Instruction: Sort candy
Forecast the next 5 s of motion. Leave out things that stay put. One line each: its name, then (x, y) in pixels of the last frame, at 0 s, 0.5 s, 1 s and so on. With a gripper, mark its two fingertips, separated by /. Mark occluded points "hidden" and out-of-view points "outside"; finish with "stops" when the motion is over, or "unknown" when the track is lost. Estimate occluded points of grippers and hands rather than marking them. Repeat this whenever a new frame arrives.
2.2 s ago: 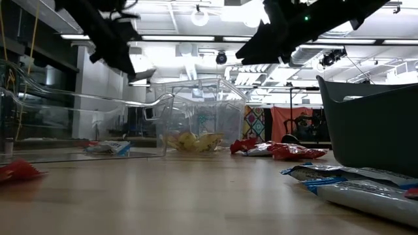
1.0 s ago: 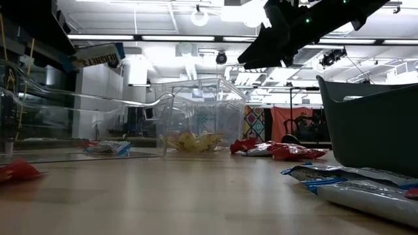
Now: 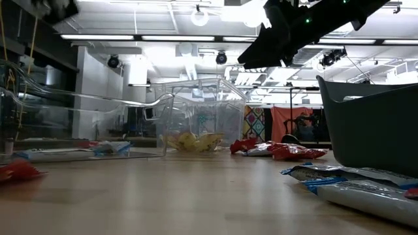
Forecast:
white Hershey's bar: hidden hidden hidden hidden hidden hidden hidden (99, 63) (92, 100) (84, 147) (84, 147)
red candy packet: (14, 172) (14, 172) (14, 172) (15, 173) (20, 172) (29, 173) stops
robot's left gripper: outside outside outside outside outside outside outside (99, 48)/(99, 48) (92, 90)/(89, 91) (118, 46)/(112, 41) (130, 49)/(126, 49)
robot's right gripper: (238, 61)/(244, 67) (238, 61)/(244, 66) (236, 55)/(241, 60) (236, 58)/(241, 62) (236, 58)/(241, 62) (236, 58)/(241, 62) (236, 58)/(241, 62) (237, 60)/(242, 64) (237, 61)/(243, 65) (233, 44)/(236, 55) outside/(243, 19)

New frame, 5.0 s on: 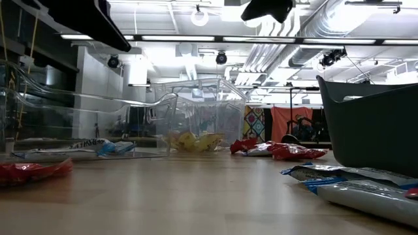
white Hershey's bar: (353, 176) (353, 176) (353, 176) (366, 176) (379, 177) (383, 177) (359, 174) (325, 170) stops
dark grey basket: (374, 127) (374, 127) (374, 127) (376, 127) (377, 127) (378, 127) (380, 128) (382, 128) (381, 128) stops
robot's right gripper: outside/(243, 19) (287, 49)/(283, 70) (323, 147)/(318, 147) (318, 181)/(318, 174) (329, 186)/(325, 179) (391, 144)/(355, 148) (386, 173)/(348, 169) (351, 169)/(314, 164) (345, 156)/(323, 149) (301, 159)/(298, 155) (298, 159)/(301, 152)

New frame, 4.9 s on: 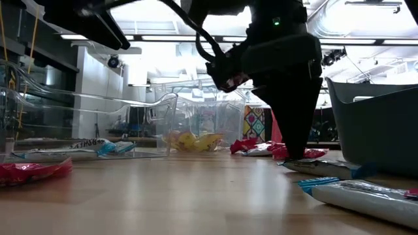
white Hershey's bar: (84, 147) (84, 147) (84, 147) (84, 147) (84, 147) (84, 147) (80, 147) (67, 146) (63, 146) stops
white Hershey's bar: (325, 168) (326, 168) (332, 169) (264, 131) (176, 83) (108, 54) (117, 84) (125, 147) (123, 148) stops
robot's left gripper: (128, 48)/(121, 48) (127, 48)/(119, 49) (127, 48)/(119, 49) (118, 47)/(108, 48) outside outside outside outside outside outside outside
robot's right gripper: (296, 159)/(297, 153) (303, 169)/(305, 161) (303, 178)/(302, 168) (294, 171)/(294, 170) (195, 78)/(196, 78) (98, 39)/(99, 39) (104, 58)/(108, 59) (126, 56)/(133, 56) (249, 32)/(236, 60) (333, 83)/(337, 116) (328, 117)/(343, 142)

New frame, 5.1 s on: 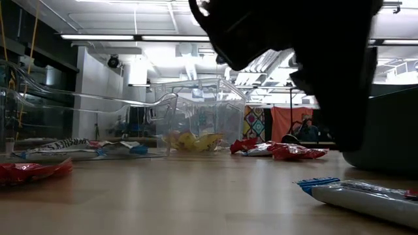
white Hershey's bar: (366, 200) (366, 200) (366, 200) (366, 200) (368, 201) (336, 173) (248, 103) (191, 75) (189, 82) (204, 65) (234, 77)
robot's right gripper: (336, 129)/(346, 149) (320, 136)/(331, 146) (307, 170)/(323, 169) (335, 175)/(348, 176) (325, 187)/(342, 184) (337, 234)/(344, 216) (241, 130)/(244, 130) (175, 45)/(175, 45) (164, 71)/(164, 71) (211, 26)/(211, 26) (224, 58)/(224, 58)

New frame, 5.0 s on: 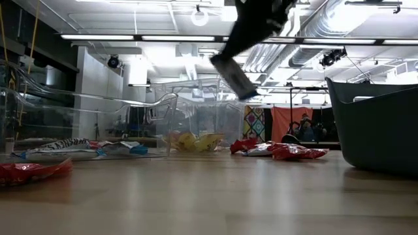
white Hershey's bar: (234, 77) (166, 13) (149, 61) (131, 108) (118, 146) stops
white Hershey's bar: (261, 150) (261, 150) (261, 150) (261, 150) (261, 150) (261, 150) (262, 151) (262, 149) (259, 130) (219, 68) (135, 50)
robot's right gripper: (224, 58)/(224, 58) outside (125, 33)/(129, 37) (144, 40)/(153, 49) (251, 82)/(254, 85) (252, 114)/(255, 116) (253, 148)/(255, 144) (255, 155)/(258, 151) (254, 129)/(255, 129) (214, 57)/(214, 58) (133, 42)/(133, 42)

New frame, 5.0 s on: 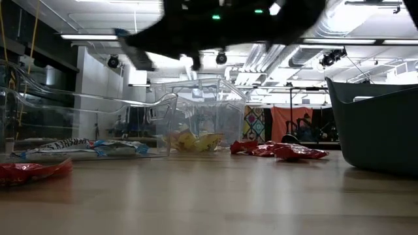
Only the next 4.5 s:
white Hershey's bar: (135, 50) (106, 136) (121, 146) stops
white Hershey's bar: hidden hidden hidden hidden hidden hidden (253, 151) (262, 140) (257, 101) (242, 91)
robot's right gripper: (133, 42)/(133, 42) (100, 57)/(112, 62) (165, 82)/(171, 83) (270, 111)/(277, 105) (256, 128)/(268, 132) (242, 142)/(255, 145) (250, 150)/(263, 150) (263, 148)/(264, 147) (247, 96)/(247, 96) (182, 73)/(182, 73)

